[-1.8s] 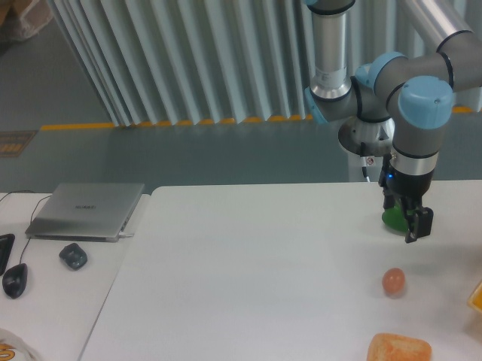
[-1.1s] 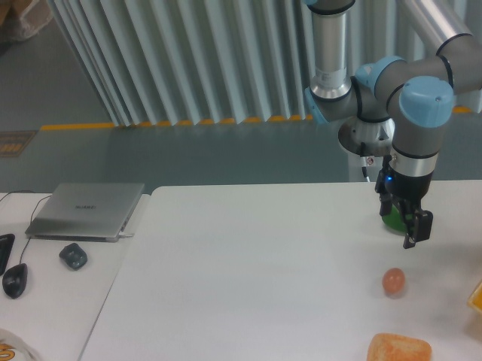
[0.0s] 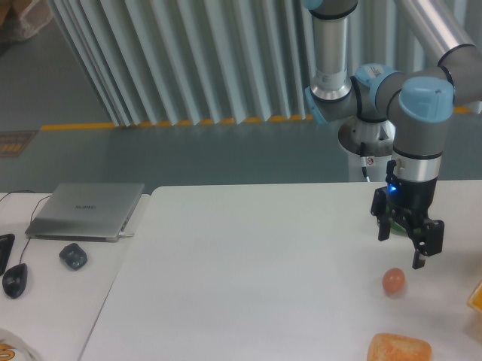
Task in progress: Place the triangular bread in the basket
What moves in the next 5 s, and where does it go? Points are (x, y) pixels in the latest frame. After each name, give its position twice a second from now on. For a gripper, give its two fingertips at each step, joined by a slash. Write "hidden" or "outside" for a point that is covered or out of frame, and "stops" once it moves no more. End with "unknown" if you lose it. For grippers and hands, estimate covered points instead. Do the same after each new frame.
gripper: (417, 268)/(384, 243) (413, 282)/(378, 258) (394, 305)/(363, 279) (400, 316)/(368, 291) (379, 325)/(351, 298) (385, 331)/(354, 305) (406, 336)/(368, 313) (413, 350)/(375, 327) (412, 355)/(374, 331) (408, 355)/(371, 332) (402, 353)/(375, 337)

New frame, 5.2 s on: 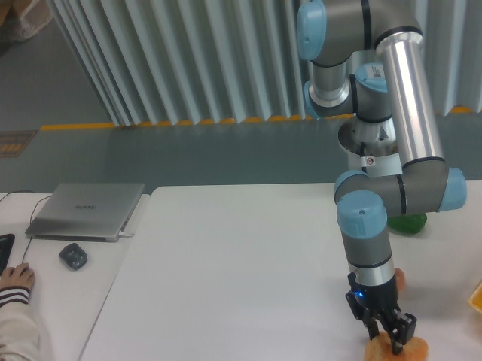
orange triangular bread: (395, 352) (387, 348) (382, 329) (394, 293) (420, 258) (457, 242) (480, 244) hidden hidden hidden hidden
gripper: (398, 352)/(378, 341) (391, 346)/(383, 342) (382, 323)/(374, 318) (398, 286)/(389, 280) (426, 250)/(420, 243) (472, 235)/(466, 227) outside outside outside outside outside

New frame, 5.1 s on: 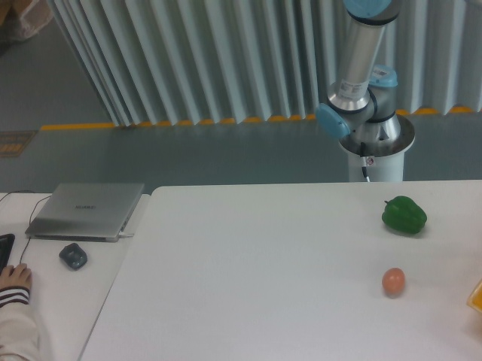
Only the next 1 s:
gripper: outside outside outside/(462, 217)

